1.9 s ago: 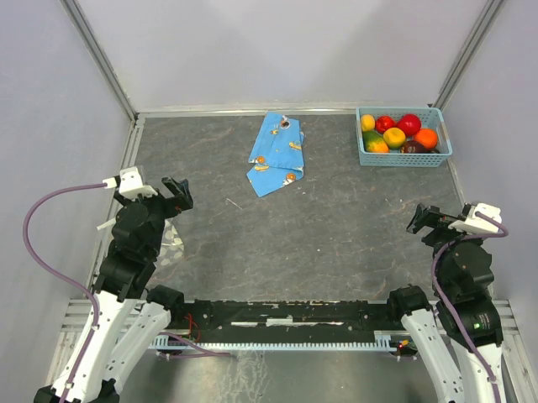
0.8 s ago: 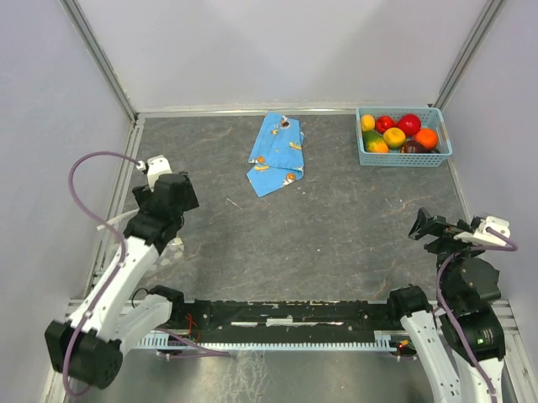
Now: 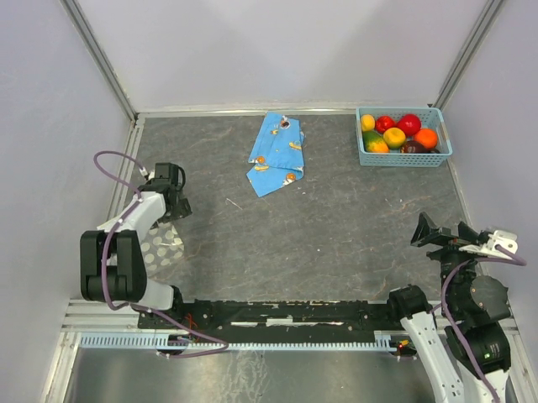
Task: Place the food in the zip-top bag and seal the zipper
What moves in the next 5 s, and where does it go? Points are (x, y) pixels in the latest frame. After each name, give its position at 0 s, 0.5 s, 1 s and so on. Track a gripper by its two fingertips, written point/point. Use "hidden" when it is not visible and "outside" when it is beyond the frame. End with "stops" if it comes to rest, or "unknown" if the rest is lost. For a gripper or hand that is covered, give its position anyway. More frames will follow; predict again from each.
clear polka-dot zip-top bag: (150, 242) (157, 239) (180, 228) (204, 214) (229, 196) (246, 183) (251, 182) (255, 179) (258, 181) stops
robot's left gripper: (159, 225)/(181, 216) (172, 223)/(175, 223) (187, 212)/(187, 212) (224, 197)/(224, 197) (255, 191)/(255, 191) (257, 189)/(257, 189) (257, 191)/(257, 191) (261, 209)/(261, 209) (262, 212)/(262, 212) stops
robot's right gripper: (422, 210)/(457, 218) (424, 211)/(459, 220) (419, 207)/(455, 213) (384, 200)/(416, 200) (345, 201)/(370, 200) (334, 192)/(357, 190) (315, 193)/(334, 193) (295, 185)/(310, 187) (291, 179)/(304, 182) (289, 172)/(298, 175) (288, 171)/(296, 175)

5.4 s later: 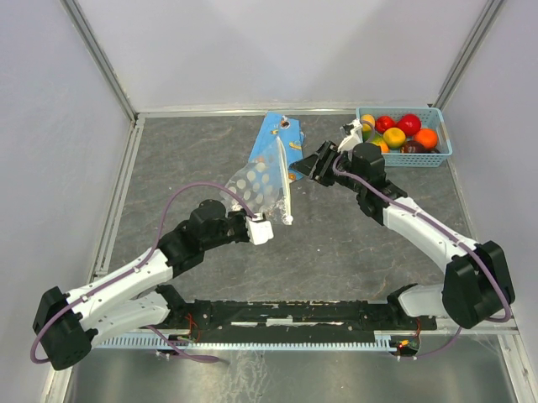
clear polka-dot zip-top bag: (261, 185) (262, 186) (263, 187) (264, 187) (268, 186) (290, 180) (301, 179) (286, 196) (275, 207) (271, 207) (267, 207)
robot's left gripper: (265, 216)/(265, 216) (265, 217)/(265, 217) (266, 218)/(266, 218) (265, 218)/(265, 218) (264, 213)/(266, 221) (259, 195)/(271, 214) (252, 191)/(272, 195) (252, 192)/(268, 186) (249, 198)/(263, 191) (251, 204)/(258, 200) (258, 209)/(262, 207)
robot's right gripper: (291, 166)/(300, 170) (287, 170)/(295, 174) (284, 173)/(291, 177) (282, 180)/(285, 182) (285, 183)/(285, 183) (295, 173)/(295, 173) (295, 178)/(295, 178) (283, 196)/(283, 196) (275, 203)/(275, 203) (272, 204)/(272, 204) (269, 205)/(269, 205)

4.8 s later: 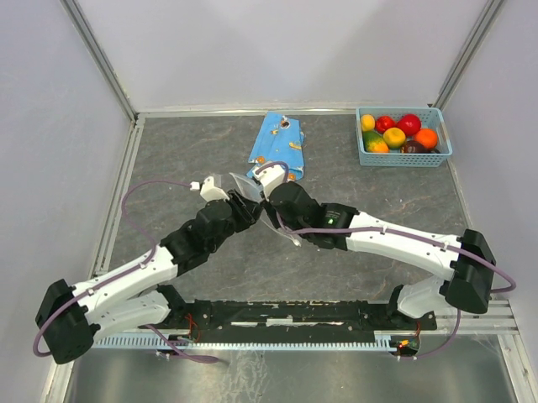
clear polka-dot zip-top bag: (267, 208) (265, 204) (263, 200) (264, 200) (267, 200) (266, 196) (263, 190) (259, 192) (256, 198) stops
robot's left gripper: (254, 208)/(262, 204) (253, 211)/(253, 211) (242, 204)/(242, 204) (251, 201)/(251, 201) (242, 192)/(243, 192) (256, 203)/(266, 204) (244, 190)/(244, 190) (237, 176)/(237, 176) (239, 187)/(239, 187) (240, 187)/(241, 188) (247, 186)/(250, 187)
robot's right gripper: (268, 206)/(268, 206) (282, 193)/(282, 193) (288, 187)/(288, 187) (278, 186)/(282, 184) (286, 187)/(286, 187) (282, 192)/(282, 192) (289, 189)/(289, 189) (283, 190)/(283, 190) (275, 187)/(283, 187) (283, 188)/(283, 188) (282, 189)/(282, 189)

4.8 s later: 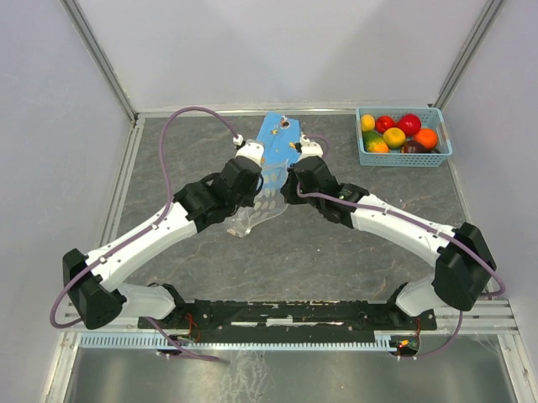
clear polka-dot zip-top bag: (258, 200) (252, 201) (242, 202) (234, 202) stops
robot's left gripper: (243, 186)/(251, 188) (242, 185)/(242, 185) (234, 185)/(234, 185) (229, 185)/(229, 185) (227, 184)/(227, 184) (225, 182)/(225, 182) (228, 183)/(228, 183) (228, 184)/(228, 184) (230, 186)/(230, 186) (232, 187)/(232, 187) (235, 186)/(235, 186)
robot's right gripper: (282, 189)/(282, 189) (283, 191)/(283, 191) (271, 189)/(274, 189) (264, 188)/(277, 184) (307, 163)/(333, 158) (351, 139)/(376, 138) (365, 136)/(386, 134) (363, 146)/(383, 145) (361, 151)/(377, 148) (364, 145)/(380, 142) (368, 143)/(386, 145)

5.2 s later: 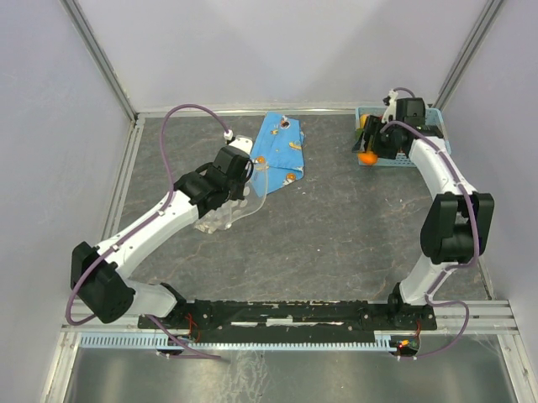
clear polka-dot zip-top bag: (233, 199) (235, 198) (236, 198) (237, 201) (240, 205) (243, 207) (248, 207) (249, 204) (250, 202) (251, 202) (253, 199)
green-orange mango: (366, 148) (325, 168) (290, 189) (269, 199) (264, 193) (264, 191) (263, 200) stops
robot's left gripper: (236, 186)/(236, 186) (237, 185)/(237, 185) (237, 184)/(237, 184) (239, 185)/(239, 185) (245, 188)/(245, 188) (252, 190)/(252, 190) stops
robot's right gripper: (353, 150)/(371, 154) (312, 170)/(328, 173) (277, 197)/(291, 199) (259, 206)/(273, 210) (252, 195)/(266, 202) (254, 190)/(269, 198) (252, 186)/(270, 194) (266, 192)/(285, 195) (277, 217)/(291, 218) (276, 216)/(282, 217) (280, 207)/(280, 207)

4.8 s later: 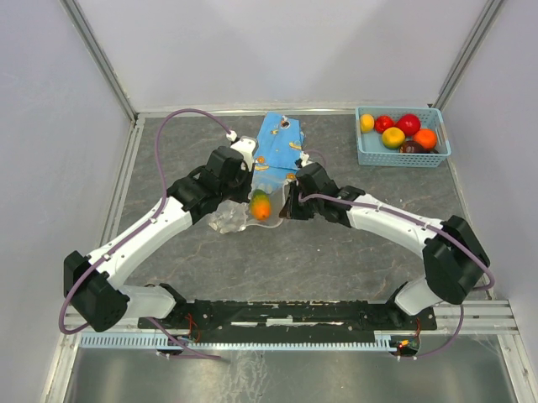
clear polka-dot zip-top bag: (252, 202) (255, 192) (258, 186) (254, 190) (249, 194) stops
green-orange mango: (261, 205) (257, 198) (256, 195) (251, 199) (245, 204) (240, 206) stops
robot's left gripper: (250, 188)/(250, 188) (249, 179)/(249, 179) (230, 169)/(230, 169) (240, 174)/(240, 174) (239, 183)/(239, 183) stops
robot's right gripper: (281, 215)/(281, 215) (279, 191)/(279, 191) (298, 186)/(298, 186) (283, 188)/(283, 188) (276, 193)/(285, 191) (316, 163)/(334, 161) (359, 145)/(387, 145) (388, 135)/(416, 137) (397, 143)/(424, 146) (396, 147)/(422, 149) (397, 147)/(419, 149)

